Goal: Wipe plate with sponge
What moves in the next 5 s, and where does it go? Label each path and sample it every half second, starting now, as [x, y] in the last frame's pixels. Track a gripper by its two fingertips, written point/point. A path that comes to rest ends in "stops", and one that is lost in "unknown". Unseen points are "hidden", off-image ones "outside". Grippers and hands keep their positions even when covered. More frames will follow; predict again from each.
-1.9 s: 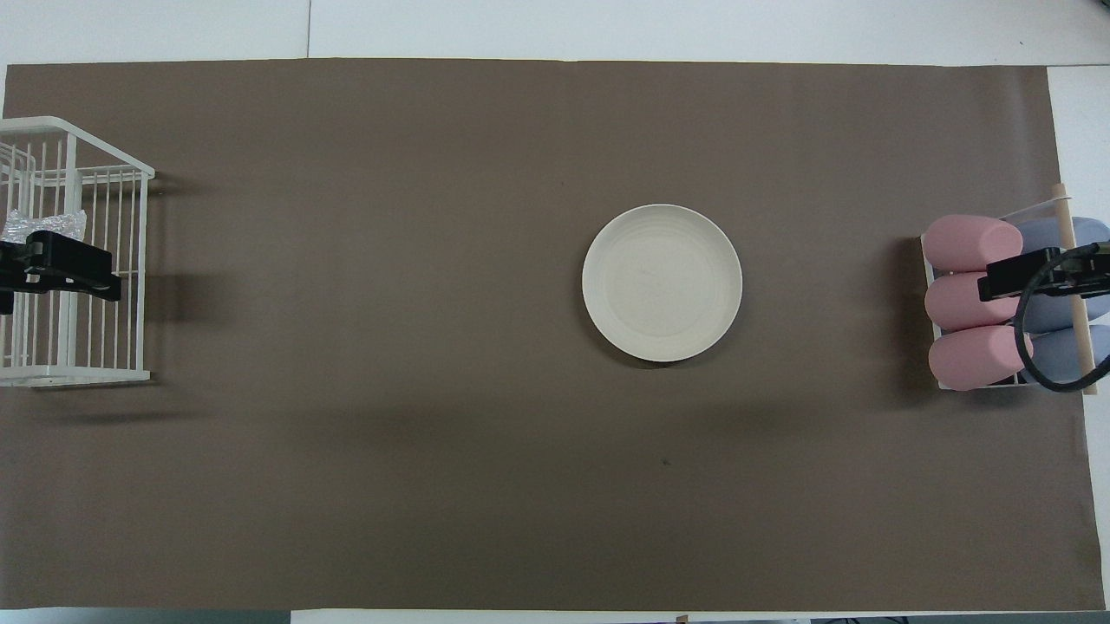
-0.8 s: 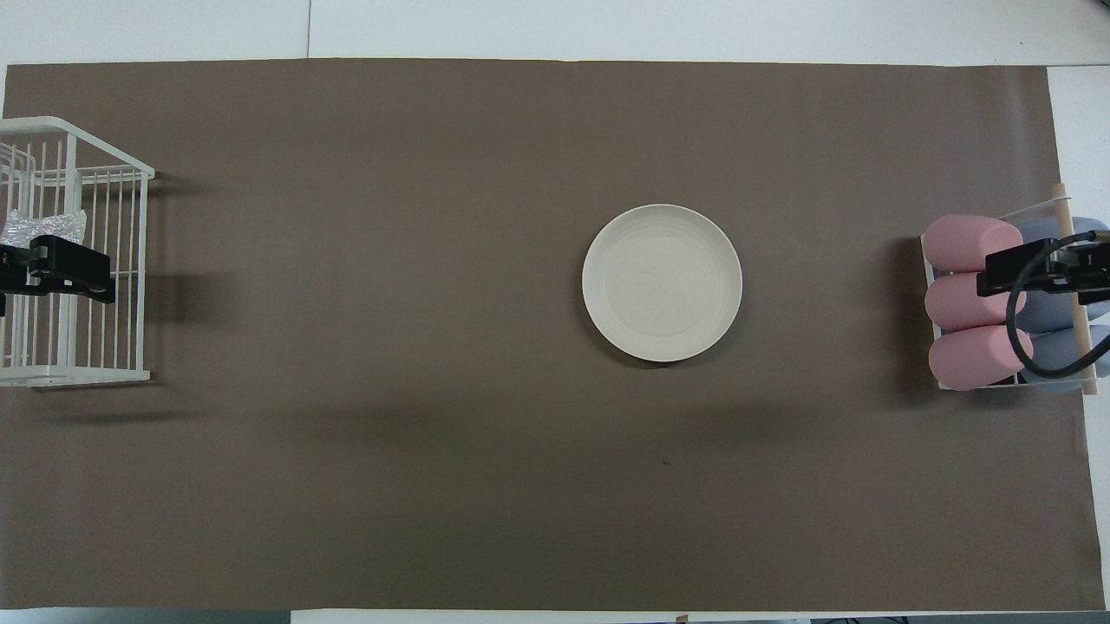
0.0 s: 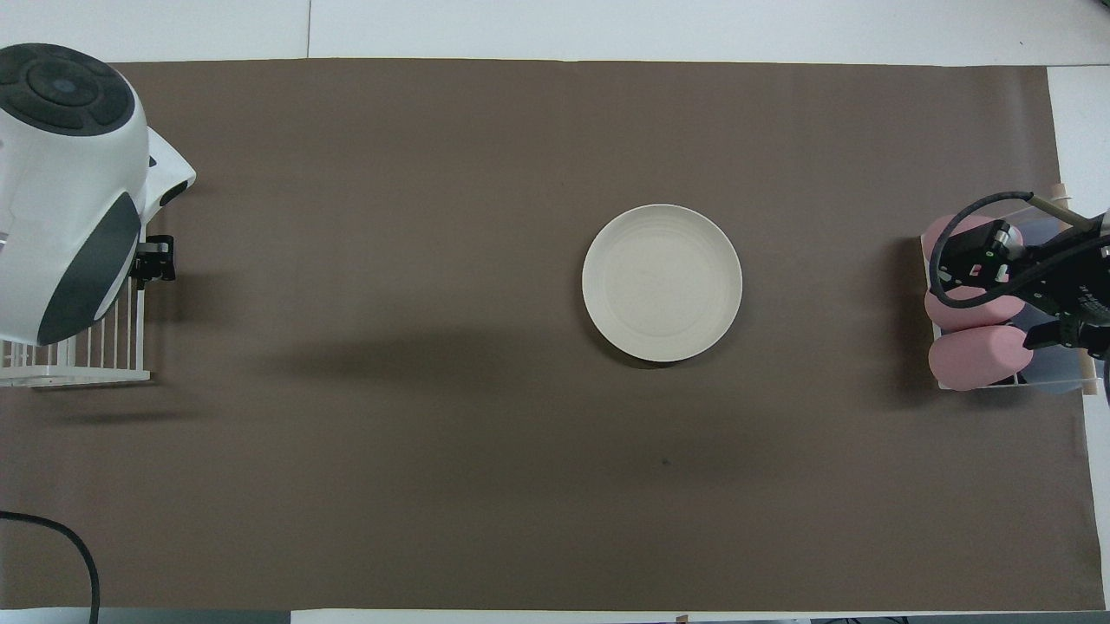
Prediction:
silver mesh sponge: hidden hidden [45, 237] [41, 240] [38, 241] hidden [142, 307] [198, 302] [299, 324] [393, 372] [453, 410]
robot's left gripper: [132, 281]/[26, 276] [108, 269]/[10, 252] [106, 267]/[17, 246] [90, 259]/[24, 243] [55, 250]/[52, 249] [41, 235]/[38, 234] [71, 270]/[67, 270] [167, 281]/[165, 282] [264, 312]/[263, 314] [355, 371]/[355, 372] [412, 410]/[412, 410]
robot's right gripper: [1030, 332]/[940, 284] [944, 367]/[875, 292] [864, 394]/[820, 304] [806, 406]/[778, 312] [746, 422]/[726, 325] [744, 425]/[723, 328] [743, 426]/[722, 329] [742, 426]/[722, 329] [739, 427]/[719, 330] [709, 434]/[693, 336] [610, 444]/[610, 345]

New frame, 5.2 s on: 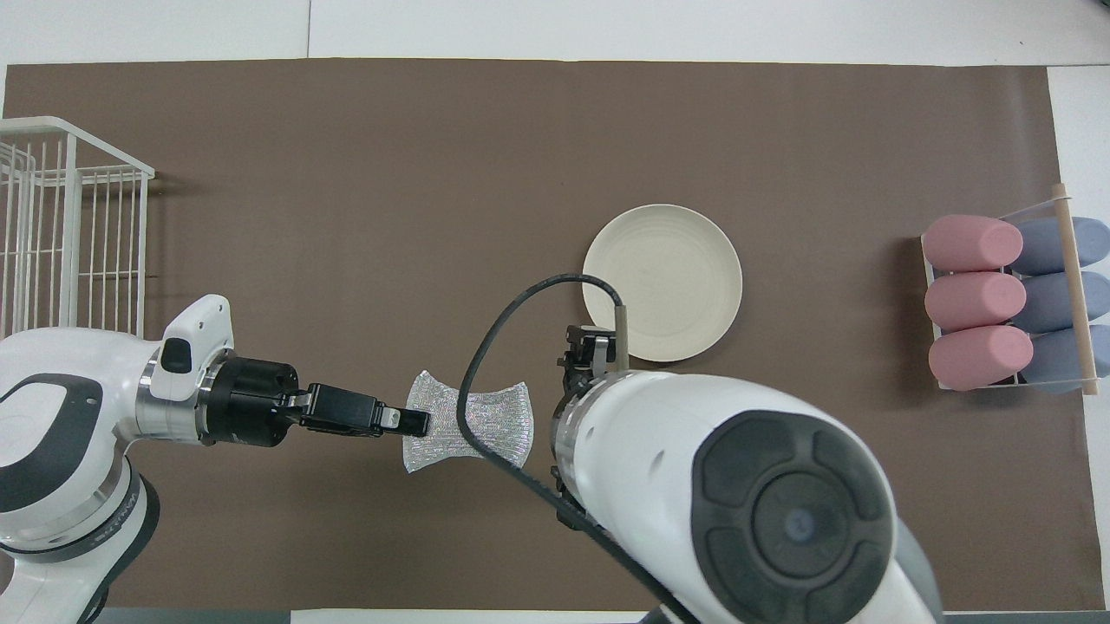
silver mesh sponge: [468, 423] [465, 428] [461, 433] [461, 442] [497, 438] [590, 376] [646, 330] [665, 316] [679, 304] [646, 312] [692, 288]
robot's left gripper: [423, 421]/[423, 421] [423, 427]/[424, 427] [421, 432]/[422, 433] [421, 436]/[422, 436] [411, 443]/[414, 448] [349, 436]/[331, 444] [290, 411]/[245, 414] [253, 393]/[194, 392] stops
robot's right gripper: [567, 462]/[571, 365] [510, 490]/[512, 397] [485, 474]/[490, 405] [481, 450]/[481, 440] [496, 448]/[495, 439] [615, 346]/[612, 340] [651, 333]/[649, 327] [695, 299]/[692, 294] [678, 299]/[675, 294] [650, 299]/[647, 294] [696, 279]/[693, 274]

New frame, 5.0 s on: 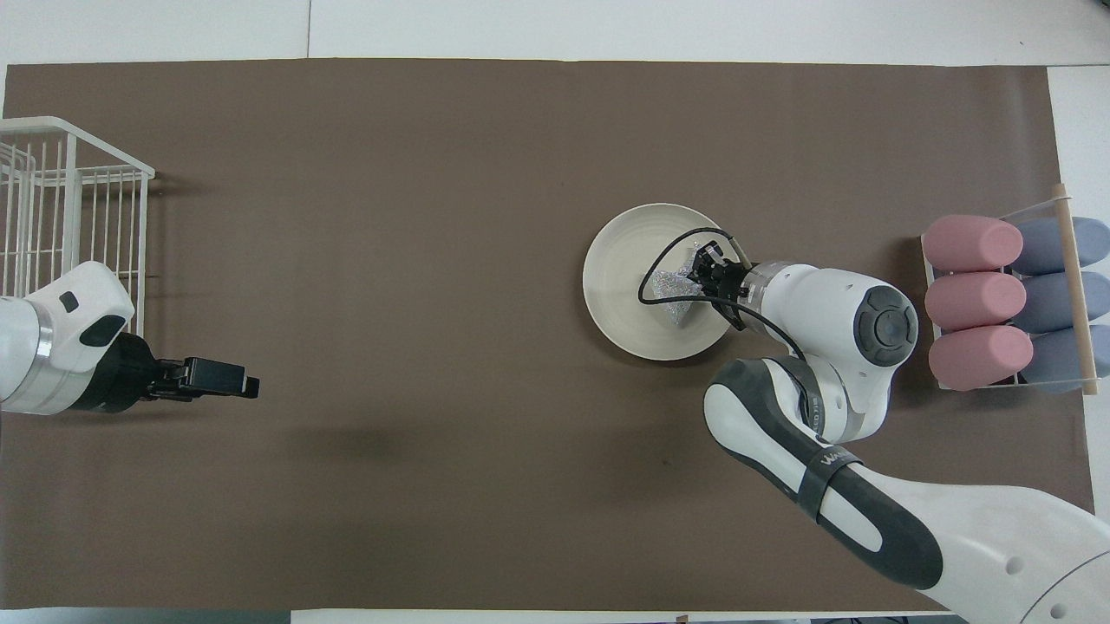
silver mesh sponge: [694, 288] [658, 300] [614, 311] [571, 294] [474, 347] hidden [454, 409] [457, 408] [463, 404] [462, 406] [452, 404]
robot's left gripper: [251, 386]/[190, 391] [252, 383]/[190, 389] [256, 383]/[194, 389] [261, 381]/[199, 390] [292, 355]/[257, 384] [328, 333]/[321, 374] [399, 349]/[392, 388] [441, 389]/[430, 416] [426, 404]/[425, 405] stops
robot's right gripper: [696, 279]/[693, 274] [626, 311]/[624, 305] [618, 313]/[616, 308] [581, 293]/[579, 286] [480, 361]/[479, 353] [484, 416]/[483, 408] [482, 418]/[481, 410] [482, 418]/[481, 410] [484, 412]/[483, 404] [488, 421]/[484, 397] [632, 420]/[584, 346]

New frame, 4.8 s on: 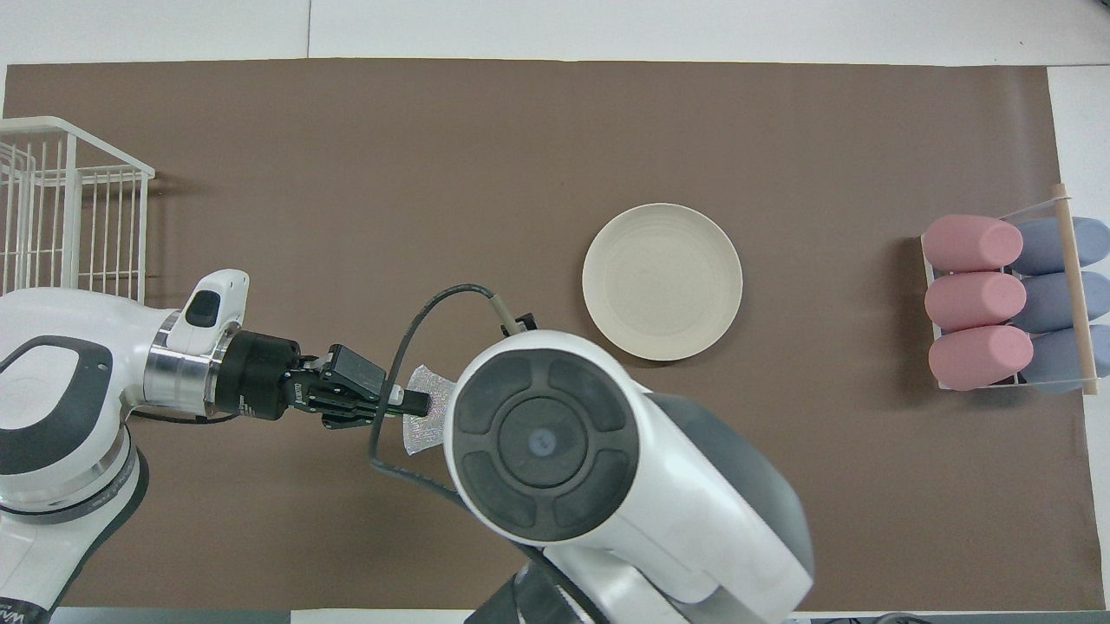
silver mesh sponge: [465, 411] [424, 389] [343, 363] [212, 355] [102, 340] hidden hidden hidden hidden hidden [45, 244]
robot's left gripper: [424, 403]/[424, 404] [384, 378]/[383, 379] [307, 354]/[305, 355] [193, 342]/[190, 343] [76, 319]/[72, 319] outside [3, 264]/outside [40, 258]/[37, 258] [72, 254]/[15, 251] [105, 250]/[14, 255] [106, 223]/[8, 250]
robot's right gripper: [562, 426]/[536, 364] [802, 354]/[720, 297] [1040, 290]/[937, 274] outside/[1008, 286] outside/[1013, 295] stops

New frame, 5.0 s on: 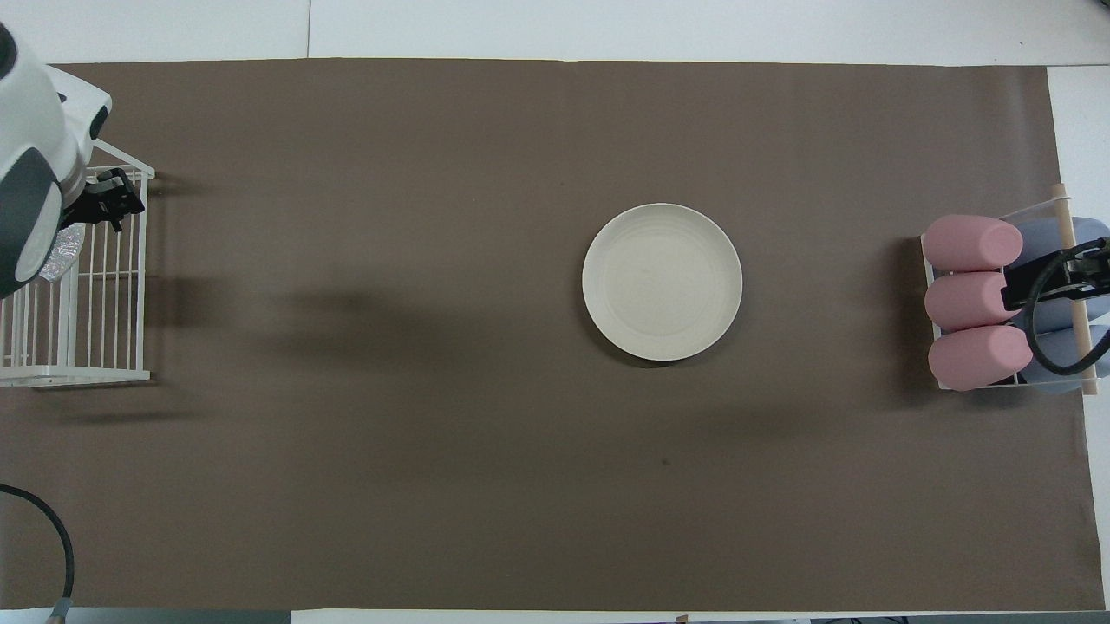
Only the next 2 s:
robot's left gripper: [105, 223]/[8, 251] [76, 253]/outside [98, 309]/outside [122, 301]/[24, 314] [130, 283]/[34, 295]

